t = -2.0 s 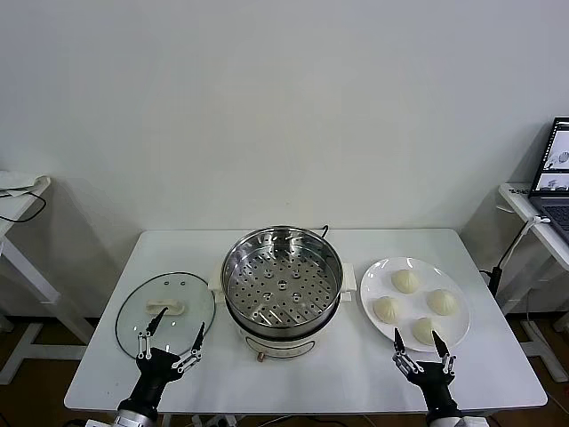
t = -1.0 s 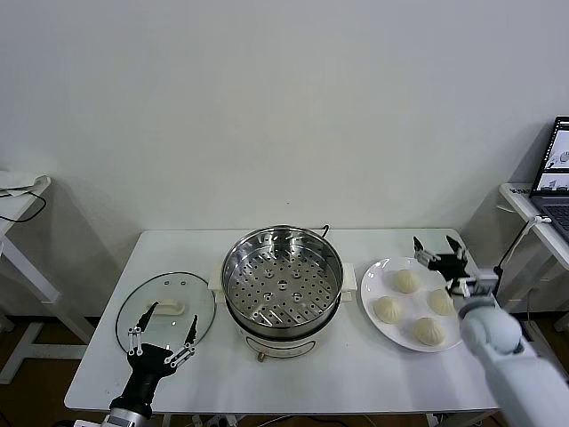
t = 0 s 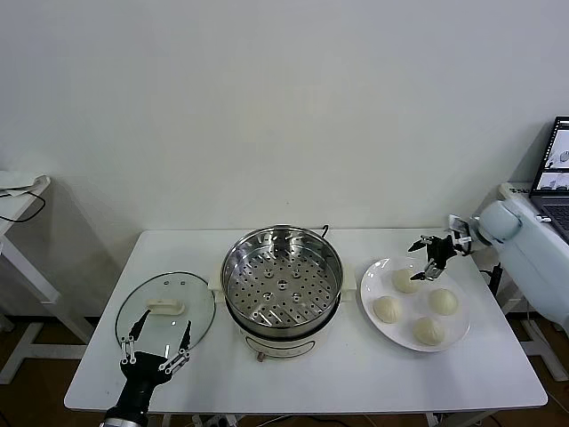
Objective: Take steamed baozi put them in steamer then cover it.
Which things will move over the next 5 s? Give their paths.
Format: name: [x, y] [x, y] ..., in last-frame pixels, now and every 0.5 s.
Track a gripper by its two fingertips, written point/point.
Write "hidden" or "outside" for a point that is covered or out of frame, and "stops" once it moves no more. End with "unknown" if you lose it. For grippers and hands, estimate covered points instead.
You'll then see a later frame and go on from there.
white baozi: [405, 281] [405, 281] [404, 281] [403, 280] [405, 262] [355, 209] [301, 229] [282, 250] [278, 258] stops
robot's right gripper: [414, 252]/[416, 279] [409, 260]/[417, 286] [407, 264]/[416, 290] [407, 269]/[414, 290] [402, 244]/[414, 265] [339, 198]/[360, 214] [285, 224]/[312, 233] [273, 250]/[299, 255] [268, 252]/[299, 258] [310, 219]/[337, 241] [392, 249]/[402, 279]

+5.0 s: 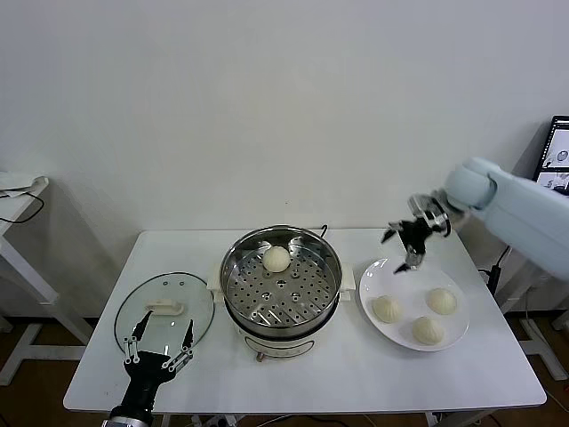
white baozi: [387, 309] [387, 309] [386, 309] [383, 299] [359, 254] [310, 246] [263, 270] [253, 283] [250, 288] stops
robot's right gripper: [392, 249]/[402, 279] [399, 285]/[405, 314] [390, 293]/[395, 321] [394, 291]/[399, 312] [375, 235]/[384, 256] [297, 234]/[309, 255] [263, 258]/[273, 279] [252, 272]/[262, 293] [251, 265]/[265, 295] [324, 235]/[341, 265] [405, 273]/[426, 303]

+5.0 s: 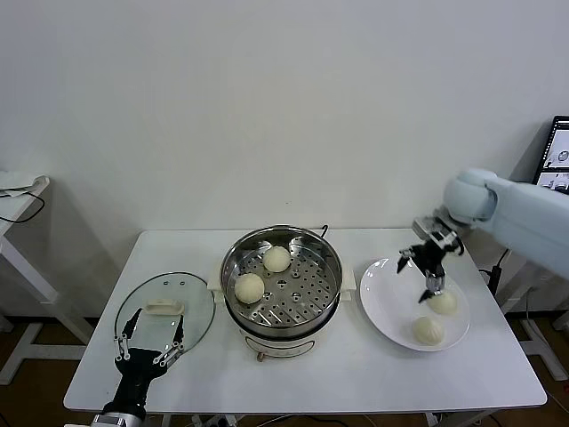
white baozi: [428, 331] [428, 331] [428, 331] [426, 329] [401, 283] [331, 258] [304, 276] [290, 304] stops
robot's left gripper: [139, 310]/[182, 316] [134, 311]/[178, 317] [129, 311]/[172, 317] [123, 310]/[168, 316] [128, 308]/[172, 315] [131, 306]/[175, 313] [128, 306]/[173, 313] [129, 305]/[173, 311] [128, 304]/[173, 310] [131, 303]/[175, 310] [134, 304]/[178, 311]
robot's right gripper: [405, 273]/[426, 303] [422, 300]/[443, 329] [425, 313]/[445, 342] [424, 320]/[438, 341] [400, 277]/[416, 297] [320, 242]/[347, 253] [285, 282]/[314, 281] [280, 306]/[310, 299] [276, 307]/[310, 297] [309, 251]/[344, 263] [407, 233]/[423, 262]

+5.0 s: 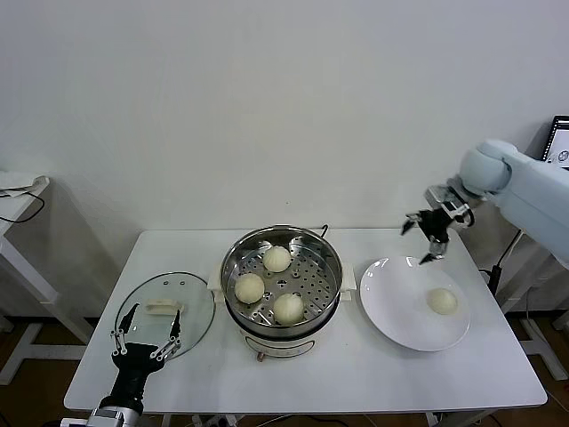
white baozi: [442, 302] [442, 302] [442, 302] [441, 299] [418, 269] [378, 254] [338, 262] [314, 269] [314, 274] stops
robot's left gripper: [134, 304]/[178, 311] [135, 309]/[179, 316] [136, 313]/[179, 320] [135, 314]/[178, 320] [133, 309]/[177, 315] [134, 306]/[178, 313] [131, 304]/[175, 310] [130, 304]/[174, 310] [127, 303]/[171, 309] [125, 296]/[170, 302] [121, 278]/[165, 287]
robot's right gripper: [407, 233]/[423, 262] [439, 269]/[450, 297] [443, 283]/[451, 310] [444, 290]/[450, 312] [429, 268]/[435, 287] [363, 225]/[373, 245] [321, 247]/[334, 266] [315, 259]/[329, 277] [312, 259]/[329, 282] [305, 253]/[325, 280] [289, 185]/[287, 221]

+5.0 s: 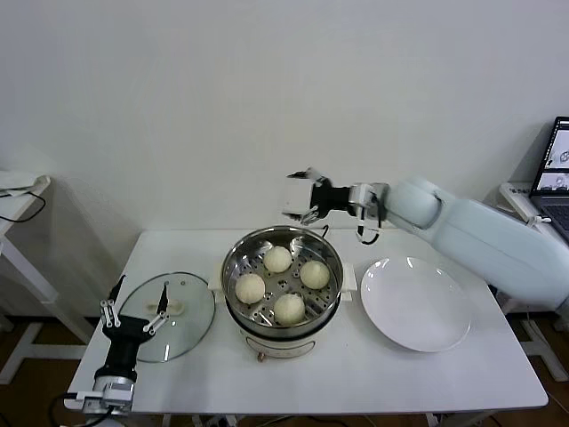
glass lid with white handle: [165, 317] [165, 317] [165, 317] [165, 317] [165, 317] [165, 316] [165, 316] [165, 316] [147, 304] [134, 254] [229, 247]
robot's left gripper: [121, 278]/[165, 287] [133, 280]/[164, 297] [155, 297]/[168, 317] [157, 299]/[163, 318] [155, 291]/[161, 310] [158, 282]/[163, 302] [161, 279]/[166, 298] [163, 286]/[165, 294] [152, 280]/[153, 283] [124, 232]/[126, 235] [197, 207]/[200, 211]
robot's right gripper: [289, 185]/[287, 221] [393, 158]/[359, 175] [452, 226]/[416, 227] [461, 257]/[424, 255] [462, 266]/[425, 263] [463, 268]/[426, 265] [462, 268]/[425, 265] [465, 264]/[427, 261] stops

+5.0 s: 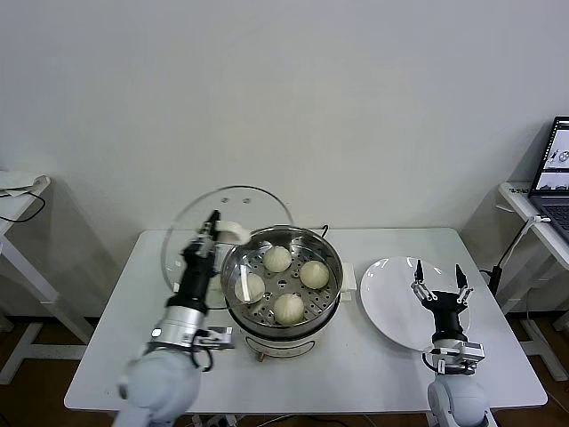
glass lid with white handle: [229, 247] [274, 261] [284, 270] [283, 273] stops
robot's left gripper: [197, 207]/[200, 211] [263, 221]/[264, 226] [281, 229]/[281, 233] [283, 234]/[284, 238] [282, 238]/[282, 242] [282, 240]/[282, 244] [284, 235]/[283, 249] [277, 233]/[279, 260] [251, 236]/[266, 265] [184, 237]/[222, 256] [158, 258]/[196, 269]
robot's right gripper: [461, 265]/[423, 261] [465, 269]/[428, 264] [467, 271]/[429, 265] [468, 270]/[430, 264] [468, 271]/[431, 265] [469, 270]/[431, 264] [469, 270]/[432, 264] [471, 267]/[433, 261] [467, 266]/[429, 261] [454, 275]/[418, 270] [447, 288]/[412, 282]

